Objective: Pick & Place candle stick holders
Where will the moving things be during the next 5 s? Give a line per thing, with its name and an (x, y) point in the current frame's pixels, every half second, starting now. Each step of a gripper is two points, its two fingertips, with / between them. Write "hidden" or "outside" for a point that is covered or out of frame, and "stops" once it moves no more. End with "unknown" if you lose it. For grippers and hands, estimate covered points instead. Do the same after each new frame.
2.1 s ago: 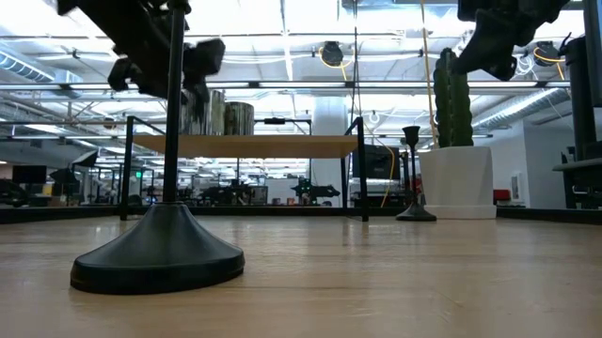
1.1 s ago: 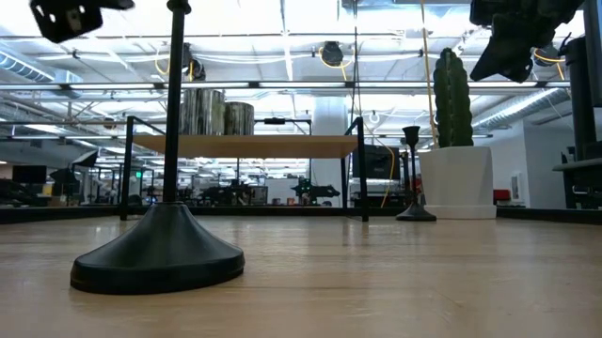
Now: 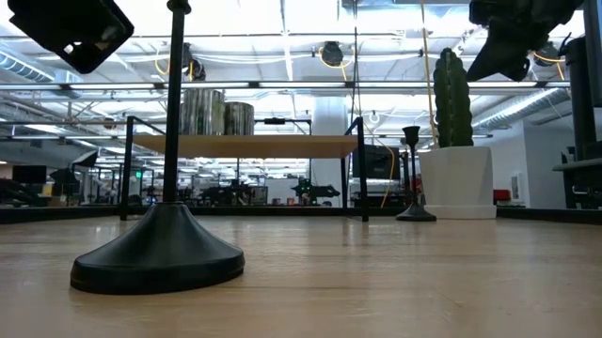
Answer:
robot's left gripper: (110, 30)/outside (138, 49)/outside (147, 28)/outside (177, 52)/(143, 5) (180, 53)/(150, 7) (141, 43)/outside (152, 82)/(112, 11) (140, 74)/outside (151, 62)/outside (158, 46)/outside (163, 32)/outside
robot's right gripper: (460, 88)/(460, 88) (470, 84)/(470, 84) (480, 75)/(480, 75) stops

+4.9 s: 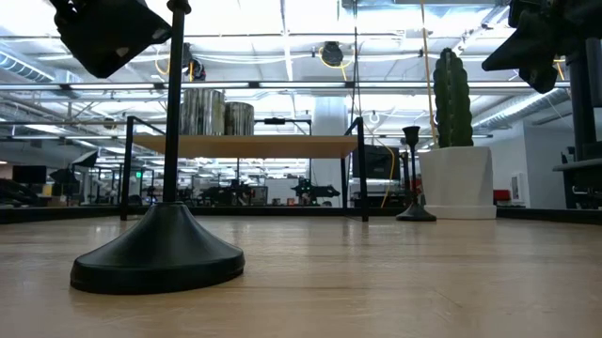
black candlestick holder: (167, 150) (167, 150) (167, 150) (167, 150) (167, 150) (167, 150) (167, 150) (167, 150) (169, 148) (140, 134) (131, 98)
robot's left gripper: (163, 31)/outside (174, 37)/outside (193, 41)/outside (205, 64)/outside (202, 62)/outside (210, 77)/outside (222, 55)/outside (221, 54)/outside (232, 54)/outside (224, 28)/outside outside

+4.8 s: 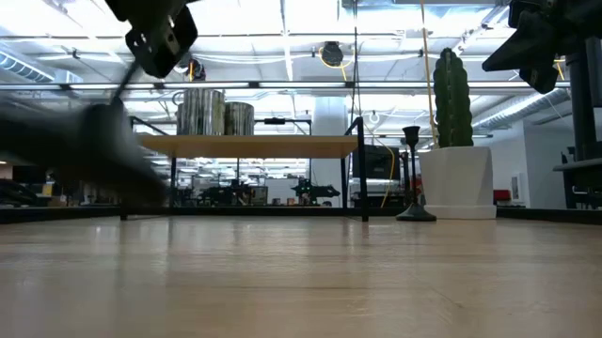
black candlestick holder: (94, 117) (188, 69) (297, 21) (335, 5) (317, 19) (297, 47) (303, 83) (298, 99) (293, 105) stops
robot's left gripper: outside outside outside outside outside (300, 24)/(303, 23) (309, 59)/(311, 59) (303, 81)/(305, 81) (299, 87)/(302, 87) (295, 92)/(301, 92) (293, 94)/(299, 94)

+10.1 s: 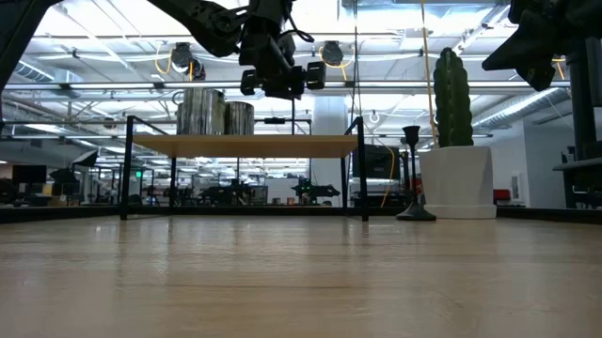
robot's left gripper: (293, 95)/(300, 95) (288, 95)/(305, 94) (291, 89)/(310, 89) (287, 86)/(306, 88) (282, 85)/(301, 88) (280, 70)/(299, 74) (279, 41)/(299, 41) outside outside (261, 9)/outside (224, 37)/(234, 21)
robot's right gripper: (480, 74)/(480, 74) (480, 74)/(480, 74) (480, 74)/(480, 74) (480, 74)/(480, 74) (480, 74)/(480, 74) (480, 74)/(480, 74) (480, 74)/(480, 74) (478, 75)/(478, 75) (452, 58)/(452, 58) (433, 97)/(433, 97) (421, 98)/(422, 99)

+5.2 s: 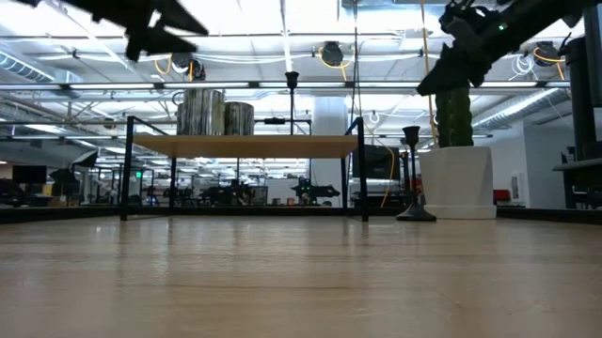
black candlestick holder: (415, 175) (415, 175) (415, 175) (414, 175) (414, 175) (413, 175) (411, 167) (409, 148) (408, 130) (390, 110) (372, 91)
robot's left gripper: (200, 47)/(209, 31) (167, 65)/(173, 49) (155, 92)/(162, 77) (155, 96)/(159, 80) (154, 97)/(159, 82) stops
robot's right gripper: (415, 96)/(418, 99) (404, 112)/(408, 112) (405, 123)/(407, 121) (403, 142)/(404, 139) (404, 145)/(406, 142) (400, 143)/(400, 143) (402, 142)/(402, 142) (401, 114)/(401, 114) (410, 98)/(410, 98) (409, 68)/(409, 68) (402, 45)/(402, 45)

